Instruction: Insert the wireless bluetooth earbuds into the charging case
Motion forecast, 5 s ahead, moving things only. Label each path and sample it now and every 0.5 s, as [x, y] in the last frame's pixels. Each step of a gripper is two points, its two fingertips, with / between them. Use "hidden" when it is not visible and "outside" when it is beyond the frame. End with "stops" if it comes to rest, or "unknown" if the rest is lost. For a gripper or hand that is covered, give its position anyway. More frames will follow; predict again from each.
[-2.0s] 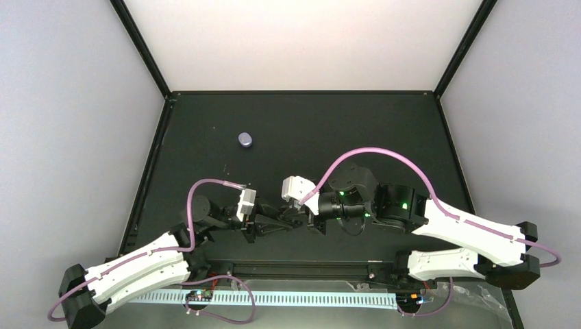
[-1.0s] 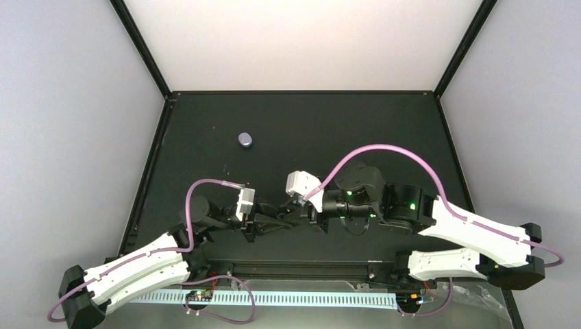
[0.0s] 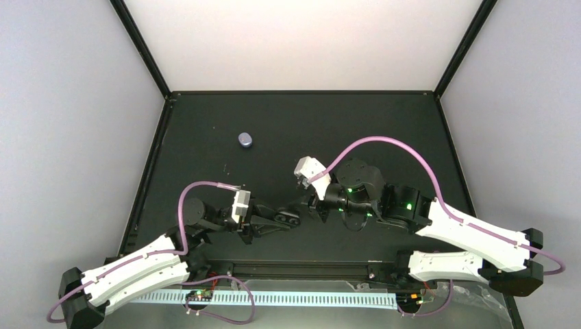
black charging case: [287, 216] [286, 206] [285, 153] [291, 137] [292, 146] stops
lavender charging case: [245, 140] [245, 140] [245, 140] hidden hidden hidden [245, 140] [245, 140] [245, 144] [244, 155] [266, 188]
left gripper: [289, 215]/[290, 228] [289, 202]/[289, 214] [289, 148]/[286, 159] [291, 132]/[292, 142] [294, 141]/[293, 151] [289, 130]/[291, 146] [258, 124]/[260, 136] [253, 130]/[245, 137] [253, 138]/[238, 143] [252, 148]/[237, 153] [276, 182]/[259, 186]
right gripper: [288, 204]/[290, 208] [295, 201]/[300, 208] [318, 193]/[328, 211] [326, 194]/[336, 214] [329, 191]/[339, 211] [330, 189]/[340, 210] [328, 190]/[338, 210] [327, 190]/[337, 210] [326, 190]/[336, 210] [324, 189]/[334, 209] [323, 194]/[334, 214]

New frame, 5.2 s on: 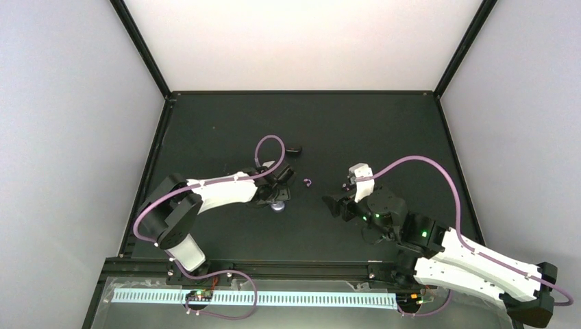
lavender charging case: [277, 205] hidden hidden hidden hidden hidden hidden [313, 187] [310, 186] [308, 185] [305, 185]
left gripper: [288, 198]/[270, 203] [269, 187]/[250, 200] [238, 176]/[232, 197] [236, 179]/[231, 201] [237, 179]/[231, 201] [240, 179]/[236, 201] [269, 176]/[272, 193] [294, 173]/[303, 187] [297, 176]/[302, 190] [301, 179]/[301, 193] [302, 180]/[300, 194]
right gripper: [322, 197]/[334, 216] [297, 201]/[309, 218] [265, 204]/[277, 218] [259, 207]/[274, 219] [262, 207]/[276, 219] [280, 207]/[291, 218] [298, 194]/[305, 206] [313, 182]/[316, 195] [310, 181]/[313, 195] [308, 180]/[309, 194] [305, 180]/[306, 194]

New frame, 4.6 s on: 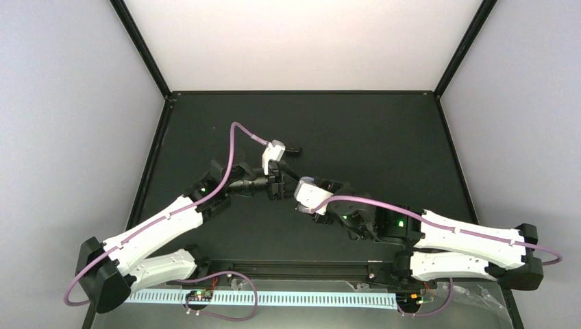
lavender charging case: [307, 185] [305, 185] [303, 185] [302, 184] [299, 185] [292, 190] [286, 195] [284, 197] stops
left gripper: [301, 180]/[300, 194] [302, 180]/[300, 194] [300, 180]/[299, 195] [296, 179]/[296, 195] [292, 179]/[293, 195] [287, 184]/[289, 201] [283, 189]/[286, 206] stops
right gripper: [307, 180]/[308, 194] [305, 180]/[306, 194] [305, 180]/[305, 195] [306, 180]/[304, 198] [306, 180]/[304, 201] [302, 182]/[301, 204] [297, 183]/[298, 205] [295, 180]/[292, 198] [294, 177]/[288, 192] [292, 179]/[286, 196] [289, 184]/[283, 200]

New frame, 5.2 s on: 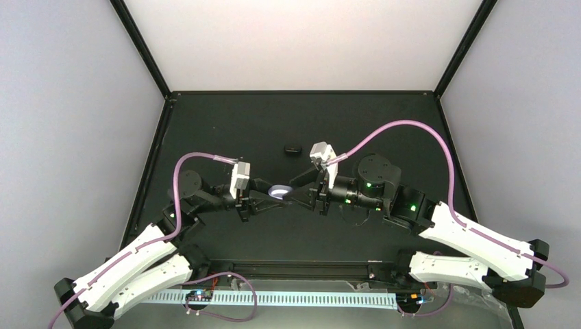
lavender charging case: [281, 193] [283, 192] [286, 192] [288, 194] [291, 193] [293, 193] [294, 193] [297, 195] stops
left gripper: [280, 187]/[285, 204] [282, 188]/[287, 204] [284, 189]/[288, 205] [285, 190]/[290, 205] [287, 191]/[292, 205] [288, 189]/[292, 205] [289, 188]/[292, 207] [291, 190]/[294, 209] stops
right gripper: [290, 183]/[283, 197] [294, 176]/[285, 190] [297, 170]/[287, 184] [295, 174]/[287, 187] [294, 181]/[290, 189] [296, 182]/[293, 189] [298, 183]/[295, 190] [301, 183]/[298, 191] stops

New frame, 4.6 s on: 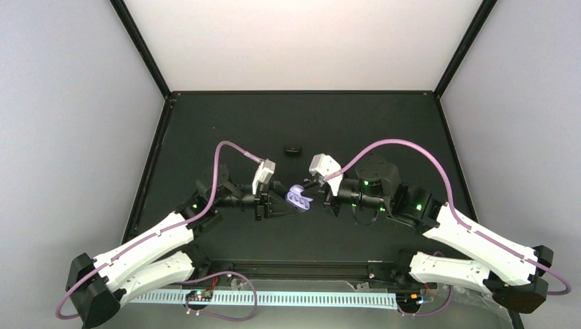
lavender charging case: [299, 198] [299, 198] [299, 199] [297, 198] [295, 197] [291, 196] [286, 195] stops
left gripper: [292, 194]/[296, 212] [292, 194]/[296, 212] [292, 194]/[296, 212] [291, 194]/[295, 212] [290, 194]/[294, 212] [286, 194]/[290, 210] [282, 193]/[286, 208] stops
right gripper: [303, 185]/[301, 193] [303, 185]/[300, 193] [303, 185]/[300, 193] [303, 184]/[300, 193] [303, 184]/[300, 193] [312, 172]/[319, 186] [322, 160]/[339, 178] [346, 180]/[354, 190] [341, 182]/[349, 191] stops

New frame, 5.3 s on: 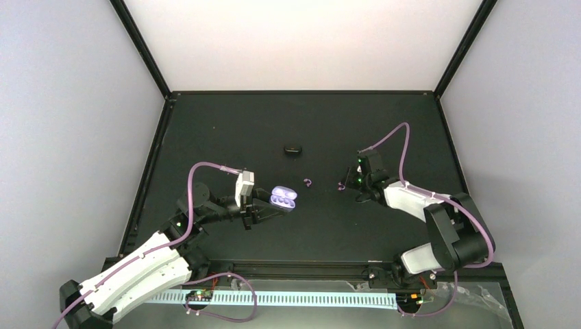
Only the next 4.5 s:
purple earbud: [341, 186] [340, 185] [337, 182] [337, 172] [341, 143] [342, 136] stops
right gripper: [342, 181]/[346, 188] [343, 180]/[344, 188] [339, 177]/[339, 186] [337, 179]/[337, 187] [339, 180]/[338, 188] [343, 154]/[345, 161] [339, 139]/[345, 146] [335, 126]/[343, 134] [334, 129]/[343, 138] [330, 126]/[341, 135]

